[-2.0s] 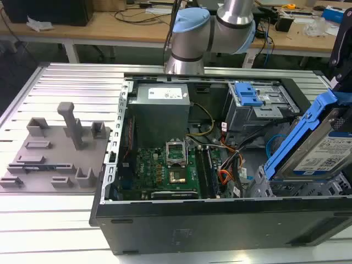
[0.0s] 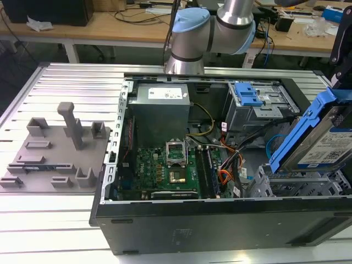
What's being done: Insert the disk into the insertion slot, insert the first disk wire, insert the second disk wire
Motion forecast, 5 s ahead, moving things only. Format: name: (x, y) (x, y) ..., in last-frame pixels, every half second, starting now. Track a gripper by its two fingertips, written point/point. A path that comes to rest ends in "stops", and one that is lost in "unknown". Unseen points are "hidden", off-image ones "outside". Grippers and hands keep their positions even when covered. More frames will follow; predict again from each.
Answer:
hard disk in blue caddy: (330, 134) (331, 135) (331, 135) (332, 136) (332, 136) (329, 133) (327, 131) (326, 130) (325, 130) stops
gripper: (329, 110)/(341, 127) (330, 110)/(342, 126) (330, 110)/(342, 127) (331, 112)/(343, 128) (331, 112)/(343, 129) (329, 109)/(340, 125) (324, 105)/(336, 120) (322, 104)/(333, 119) stops

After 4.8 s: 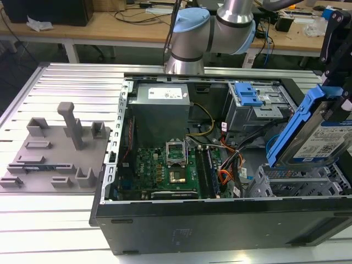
hard disk in blue caddy: (324, 129) (323, 131) (322, 132) (321, 134) (320, 136) (319, 138) (318, 140) (317, 142) (315, 144) (314, 146) (299, 166)
gripper: (321, 105)/(331, 120) (322, 106)/(332, 121) (320, 107)/(331, 122) (319, 110)/(329, 125) (319, 111)/(329, 126) (318, 113)/(328, 128) (317, 116)/(327, 131) (314, 121)/(323, 136) (312, 123)/(321, 138) (310, 126)/(319, 140) (305, 130)/(314, 145)

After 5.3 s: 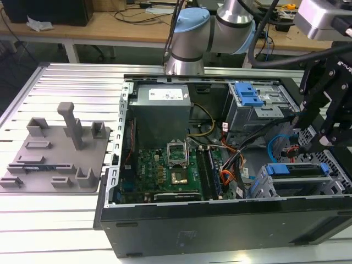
gripper: (301, 130)/(313, 150) (300, 129)/(312, 151) (300, 129)/(312, 151) (300, 129)/(312, 151) (298, 126)/(310, 148) (295, 122)/(307, 141) (292, 118)/(305, 135) (296, 120)/(310, 136) (299, 121)/(313, 136) (304, 122)/(317, 138) (314, 123)/(329, 138)

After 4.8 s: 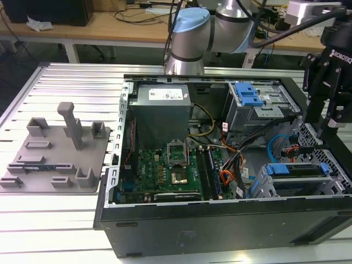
gripper: (311, 123)/(325, 138) (313, 125)/(327, 140) (311, 127)/(325, 141) (309, 129)/(322, 143) (307, 135)/(319, 148) (309, 143)/(315, 149) (309, 144)/(315, 150) (308, 145)/(314, 152) stops

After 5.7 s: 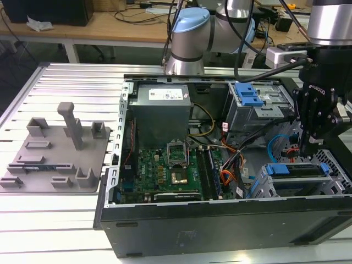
gripper: (308, 149)/(310, 151) (308, 149)/(310, 151) (307, 148)/(311, 152) (306, 147)/(312, 154) (305, 146)/(311, 153) (306, 147)/(312, 154) (305, 146)/(311, 153) (303, 143)/(309, 151) (304, 145)/(306, 148) stops

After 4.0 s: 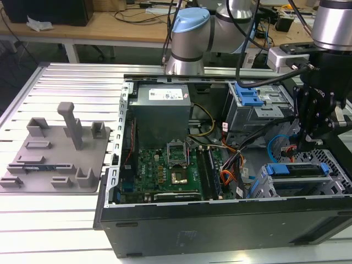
gripper: (304, 145)/(306, 148) (304, 145)/(306, 148) (307, 146)/(309, 149) (310, 147)/(312, 150) (313, 151)/(315, 153) (313, 152)/(316, 154) (315, 152)/(317, 154) (315, 147)/(317, 150) stops

